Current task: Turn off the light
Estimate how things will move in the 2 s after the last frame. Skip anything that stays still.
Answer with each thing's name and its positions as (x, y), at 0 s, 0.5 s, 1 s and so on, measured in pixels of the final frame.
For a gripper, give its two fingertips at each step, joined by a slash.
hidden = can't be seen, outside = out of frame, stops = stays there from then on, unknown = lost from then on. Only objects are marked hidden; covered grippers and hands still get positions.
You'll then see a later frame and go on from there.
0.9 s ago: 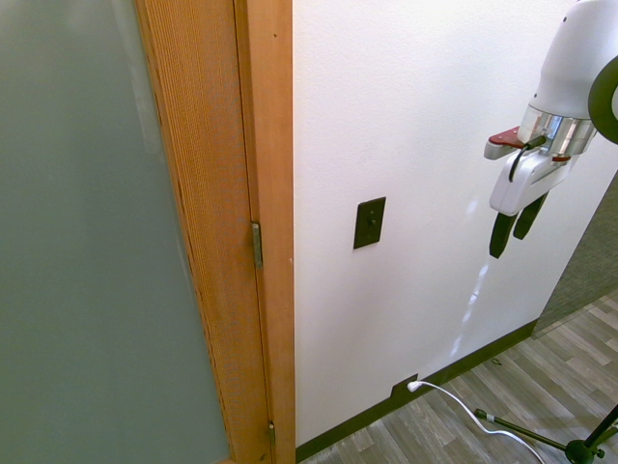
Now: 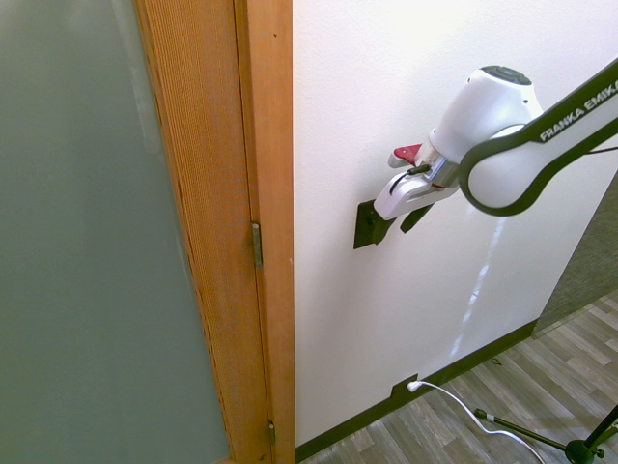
white robot gripper with black fingers: (376, 242)/(404, 230) (368, 234)/(394, 226) (364, 230)/(386, 225) (365, 233)/(380, 229) (367, 235)/(374, 232)

